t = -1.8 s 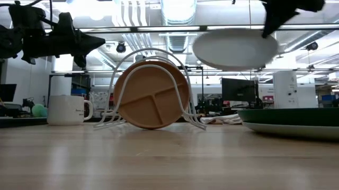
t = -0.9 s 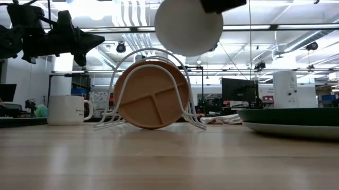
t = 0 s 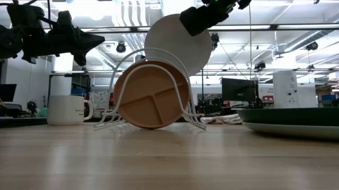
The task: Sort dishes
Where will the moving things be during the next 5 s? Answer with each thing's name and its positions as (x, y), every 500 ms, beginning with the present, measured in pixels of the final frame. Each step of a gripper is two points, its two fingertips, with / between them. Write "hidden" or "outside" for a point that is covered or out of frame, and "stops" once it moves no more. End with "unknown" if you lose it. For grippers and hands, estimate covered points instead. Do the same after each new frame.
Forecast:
small white plate: (178, 46) (177, 51) (172, 63) (166, 71) (160, 77) (156, 81) (154, 82) (152, 83) (150, 84) (151, 88) (155, 90)
robot's right gripper: (204, 27)/(204, 27) (203, 32)/(203, 32) (196, 41)/(196, 41) (188, 49)/(188, 49) (183, 54)/(183, 54) (177, 57)/(177, 57) (175, 59)/(175, 59) (174, 61)/(174, 61) (173, 63)/(173, 63) (175, 67)/(175, 67) (177, 70)/(177, 70)

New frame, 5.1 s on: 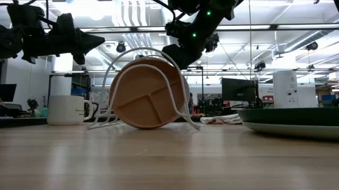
robot's left gripper: (105, 40)/(105, 40) (105, 40)/(105, 40) (105, 41)/(105, 41) (105, 41)/(105, 41) (105, 41)/(105, 41) (105, 41)/(105, 41) (105, 41)/(105, 41) (105, 41)/(105, 41) (105, 40)/(105, 40) (99, 20)/(99, 20) outside
robot's right gripper: (177, 71)/(177, 71) (179, 72)/(179, 72) (178, 72)/(180, 71) (183, 73)/(189, 71) (192, 65)/(198, 64) (198, 84)/(198, 84) (185, 77)/(185, 77) (178, 72)/(178, 72) (192, 58)/(192, 58) (267, 67)/(267, 67) (323, 74)/(329, 76)

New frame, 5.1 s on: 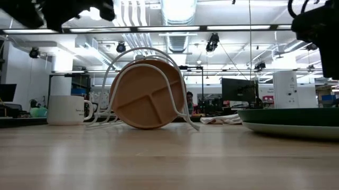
floral patterned plate: hidden hidden hidden hidden hidden hidden hidden (297, 112) (297, 105) (301, 90) (301, 77)
dark green plate: (326, 117) (326, 117) (326, 117) (326, 117) (326, 117) (315, 117) (307, 117) (300, 117) (294, 117) stops
large off-white plate: (328, 131) (328, 131) (328, 131) (328, 131) (328, 131) (318, 131) (311, 131) (304, 131) (297, 131) stops
robot's left gripper: outside (192, 0)/(192, 0) (219, 42)/(219, 42) (243, 61)/(243, 61) (250, 110)/(250, 110) (255, 123)/(255, 123) (260, 126)/(260, 126) (267, 120)/(267, 120) (271, 93)/(271, 93) (259, 34)/(259, 34) (238, 50)/(235, 46)
robot's right gripper: (330, 77)/(337, 78) outside outside outside outside outside (320, 119)/(334, 126) (305, 116)/(309, 120) (303, 108)/(304, 108) (307, 66)/(307, 66) (301, 47)/(301, 48)

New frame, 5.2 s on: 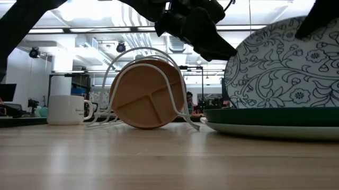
floral patterned plate: (301, 73) (295, 68) (289, 71) (293, 64) (297, 53) (297, 44) (256, 23) (213, 6) (185, 13) (171, 30) (167, 42)
robot's left gripper: (236, 57)/(233, 51) (238, 60)/(234, 53) (235, 65)/(235, 64) (246, 53)/(246, 52) (253, 43)/(253, 41) (214, 28)/(209, 20) outside outside outside outside outside
robot's right gripper: (299, 38)/(299, 38) (288, 31)/(288, 31) (292, 36)/(293, 36) (310, 35)/(317, 40) (307, 40)/(308, 41) (308, 30)/(309, 31) (269, 11)/(269, 12) outside (194, 8)/(194, 9) (180, 29)/(180, 29) (178, 38)/(178, 38)

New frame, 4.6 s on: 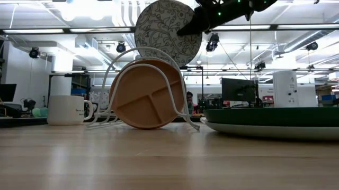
floral patterned plate: (168, 34) (166, 44) (163, 64) (162, 75) (162, 84) (162, 84) (162, 85) (162, 89) (156, 90) stops
robot's right gripper: (179, 32)/(179, 32) (177, 42)/(177, 42) (173, 58)/(173, 58) (173, 69)/(173, 69) (171, 78)/(172, 78) (172, 78)/(172, 78) (171, 78)/(172, 78) (171, 78)/(172, 78) (169, 72)/(170, 72) (178, 65)/(180, 66) (196, 51)/(198, 52)

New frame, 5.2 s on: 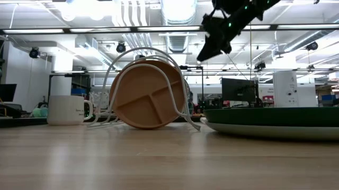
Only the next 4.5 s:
robot's left gripper: outside outside outside (105, 18)/(103, 15) (115, 47)/(115, 47) (122, 68)/(122, 68) (122, 83)/(122, 83) (125, 85)/(125, 85) (120, 84)/(120, 84) (113, 80)/(113, 80)
robot's right gripper: (198, 59)/(200, 60) (186, 91)/(186, 91) (180, 89)/(180, 89) (196, 80)/(196, 80) (198, 74)/(198, 74) (199, 75)/(199, 75) (203, 82)/(203, 82) (203, 82)/(204, 82) (203, 82)/(203, 82) (227, 85)/(227, 85)

